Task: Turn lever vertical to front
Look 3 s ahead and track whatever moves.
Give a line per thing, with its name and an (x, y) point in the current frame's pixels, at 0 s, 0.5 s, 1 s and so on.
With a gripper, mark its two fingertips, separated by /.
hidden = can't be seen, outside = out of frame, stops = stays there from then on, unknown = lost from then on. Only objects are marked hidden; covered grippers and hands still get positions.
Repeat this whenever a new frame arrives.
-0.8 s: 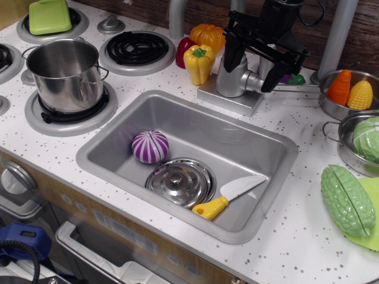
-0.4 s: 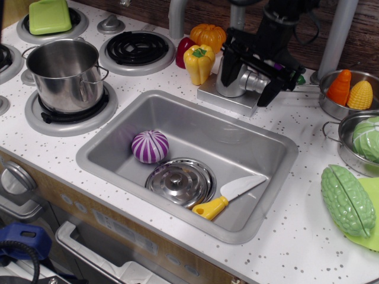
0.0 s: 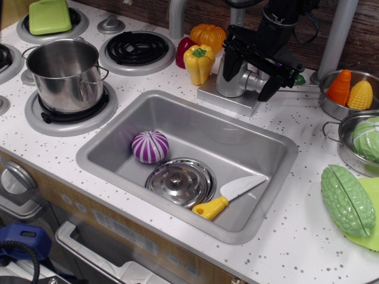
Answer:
silver faucet lever: (265, 67) (265, 67) (265, 67) (265, 67) (262, 74) (256, 88) (253, 95)
black robot gripper: (227, 81)/(261, 101) (242, 60)/(276, 79) (252, 48)/(285, 67) (256, 53)/(281, 67) (252, 67)/(270, 75) (243, 89)/(261, 96) (240, 100)/(258, 106)

